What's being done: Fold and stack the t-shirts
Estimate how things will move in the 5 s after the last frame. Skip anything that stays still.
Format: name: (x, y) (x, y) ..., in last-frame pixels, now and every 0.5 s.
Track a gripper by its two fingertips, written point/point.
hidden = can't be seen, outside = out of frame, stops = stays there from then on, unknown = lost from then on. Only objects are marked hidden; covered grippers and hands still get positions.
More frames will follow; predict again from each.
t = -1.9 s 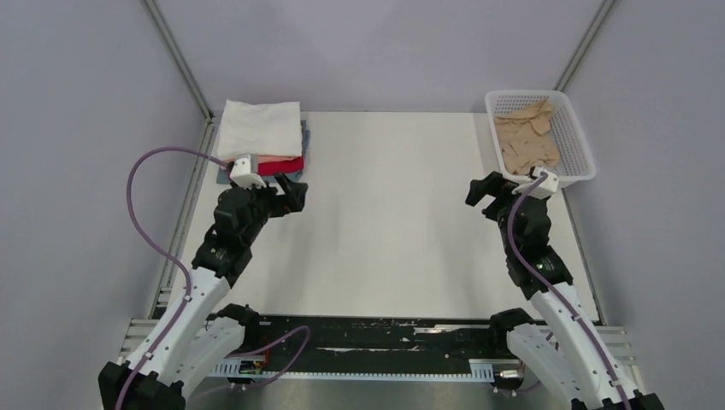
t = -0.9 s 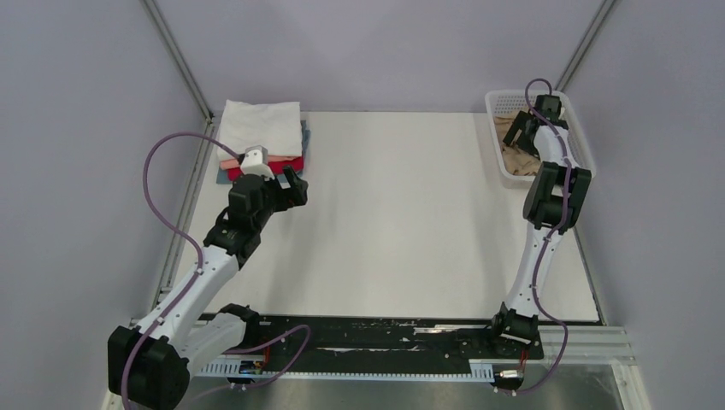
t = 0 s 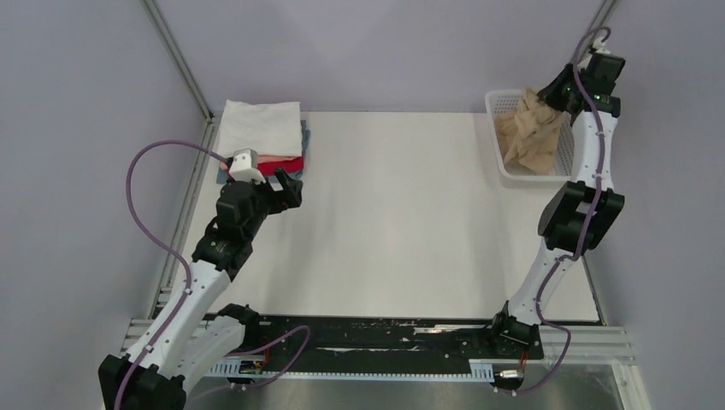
tan t-shirt: (530, 134) (464, 85) (394, 208) (399, 232) (398, 232) (396, 232) (393, 232) (371, 208) (381, 180) (400, 197) (399, 211)
robot's left gripper: (270, 187)/(300, 181) (272, 191)/(301, 185) (261, 200)/(289, 189) (305, 217)/(330, 212) (339, 236)/(350, 234) (339, 230)/(339, 230) (331, 230)/(331, 230) (300, 161)/(300, 161) (221, 138)/(221, 138) (205, 155)/(205, 155) (281, 156)/(284, 154)
robot's right gripper: (542, 95)/(545, 96) (454, 41)/(457, 41) (405, 171)/(416, 169) (444, 202)/(477, 209) (447, 236)/(478, 243) (430, 267)/(459, 270) (450, 265)/(453, 266) (480, 193)/(481, 193) (536, 144)/(538, 145) (582, 118)/(583, 118) (494, 119)/(496, 120)

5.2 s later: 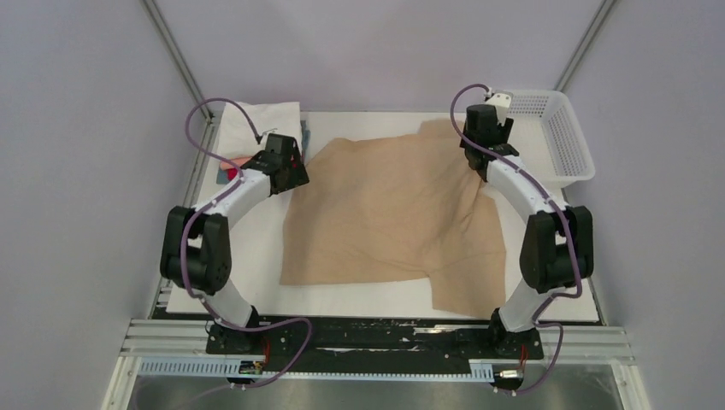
tan t-shirt: (399, 215) (412, 205) (412, 205) (412, 205) (412, 205) (407, 200) (406, 200) (405, 198) (401, 182) (402, 154) (406, 154)
robot's left gripper: (276, 187)/(302, 178) (277, 192)/(305, 179) (280, 277)/(307, 266) (297, 282)/(308, 278) (307, 270)/(307, 270) (278, 240)/(278, 240) (273, 235)/(273, 235) (275, 234)/(275, 234) (285, 208)/(285, 208) (262, 143)/(262, 143) (204, 117)/(204, 117)
robot's right gripper: (476, 136)/(497, 142) (465, 130)/(500, 141) (465, 171)/(496, 185) (463, 180)/(495, 194) (464, 187)/(496, 202) (426, 257)/(459, 259) (443, 318)/(467, 319) (444, 309)/(449, 310) (450, 222)/(451, 222) (487, 130)/(489, 131) (581, 87)/(582, 86)

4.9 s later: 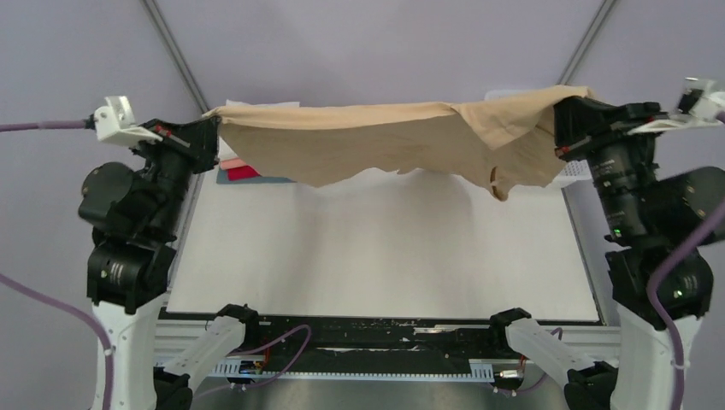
tan t-shirt: (408, 138) (401, 221) (385, 244) (384, 247) (384, 245) (384, 241) stops
robot's left gripper: (217, 113)/(217, 113) (182, 137)/(182, 137) (244, 108)/(244, 108) (291, 173)/(291, 173) (293, 161)/(293, 161) (292, 158)/(307, 149) (296, 151)/(319, 136) (288, 174)/(314, 159) (265, 254)/(292, 235) (246, 298)/(266, 273) (256, 302)/(263, 291)
robot's right gripper: (558, 88)/(560, 88) (604, 99)/(606, 98) (504, 74)/(505, 74) (459, 153)/(460, 153) (454, 140)/(455, 141) (447, 128)/(456, 131) (432, 138)/(458, 146) (429, 188)/(457, 196) (435, 220)/(466, 229) (436, 226)/(468, 232) (435, 228)/(467, 234)

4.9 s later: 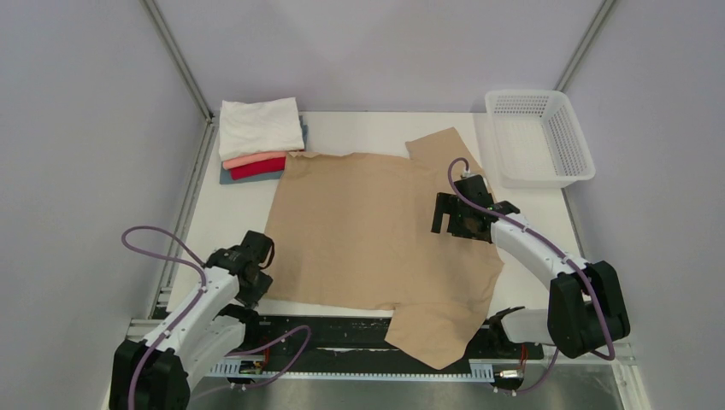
tan t-shirt: (386, 239) (386, 239) (386, 239) (386, 239) (386, 239) (389, 236) (389, 230) (391, 221) stops
robot's left gripper: (255, 303)/(263, 291) (263, 286)/(263, 286) (267, 276)/(267, 276) (270, 271)/(270, 271) (270, 271)/(270, 271) (270, 271)/(270, 271) (270, 271)/(270, 271) (275, 251)/(275, 251) (278, 231)/(278, 231) (278, 241)/(278, 241) (278, 242)/(278, 242)
robot's right gripper: (435, 228)/(468, 234) (406, 259)/(436, 251) (410, 335)/(425, 321) (428, 346)/(437, 337) (435, 339)/(437, 337) (428, 323)/(429, 323) (429, 306)/(430, 306) (438, 258)/(440, 258) (410, 260)/(416, 256) (416, 307)/(437, 297) (428, 300)/(440, 298)

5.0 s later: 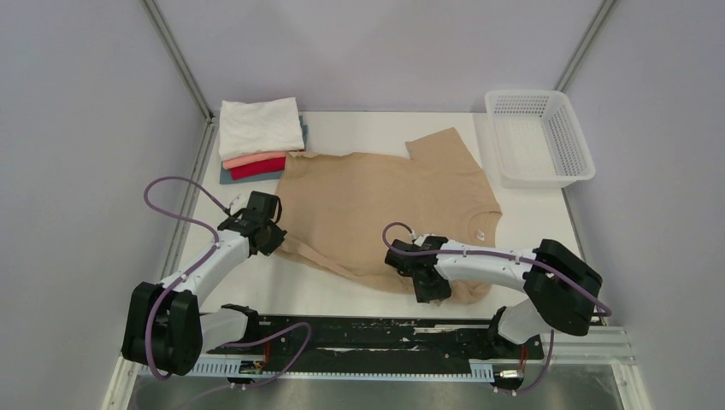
tan t-shirt: (392, 217) (392, 217) (392, 216) (391, 210) (390, 206) (390, 205) (390, 205) (390, 205) (393, 219) (398, 247) (394, 250)
robot's left gripper: (278, 242)/(278, 242) (278, 242)/(278, 242) (276, 240)/(276, 240) (276, 226)/(276, 226) (275, 219)/(275, 219) (264, 219)/(284, 196) (277, 212)/(299, 191) (284, 229)/(307, 210) (286, 235)/(309, 217) (294, 283)/(320, 266) (284, 289)/(312, 272)
robot's right gripper: (430, 299)/(441, 297) (438, 297)/(440, 297) (440, 267)/(441, 267) (455, 219)/(456, 220) (463, 197)/(464, 197) (452, 180)/(470, 182) (421, 200)/(453, 204) (403, 208)/(432, 211) (402, 221)/(432, 222) (412, 265)/(444, 265) (404, 240)/(436, 241)

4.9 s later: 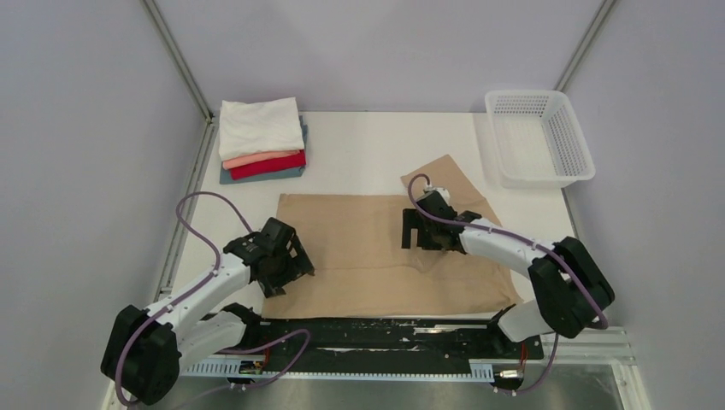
tan t-shirt: (394, 250) (394, 250) (394, 250) (394, 250) (394, 250) (394, 250) (394, 250) (395, 250) (398, 255) (399, 263) (396, 269)
robot's left gripper: (285, 290)/(312, 273) (277, 237)/(304, 220) (266, 198)/(288, 182) (277, 196)/(285, 191) (290, 194)/(290, 194) (289, 202)/(289, 202) (292, 201)/(292, 201) (292, 208)/(292, 208) (289, 225)/(289, 225) (281, 232)/(281, 232) (272, 247)/(272, 247)
robot's right gripper: (406, 243)/(438, 244) (402, 177)/(433, 180) (418, 144)/(447, 147) (421, 148)/(449, 149) (434, 153)/(462, 155) (438, 153)/(465, 155) (444, 157)/(451, 158) (451, 158)/(452, 158) (464, 176)/(465, 176) (481, 186)/(482, 186) (490, 221)/(492, 222)

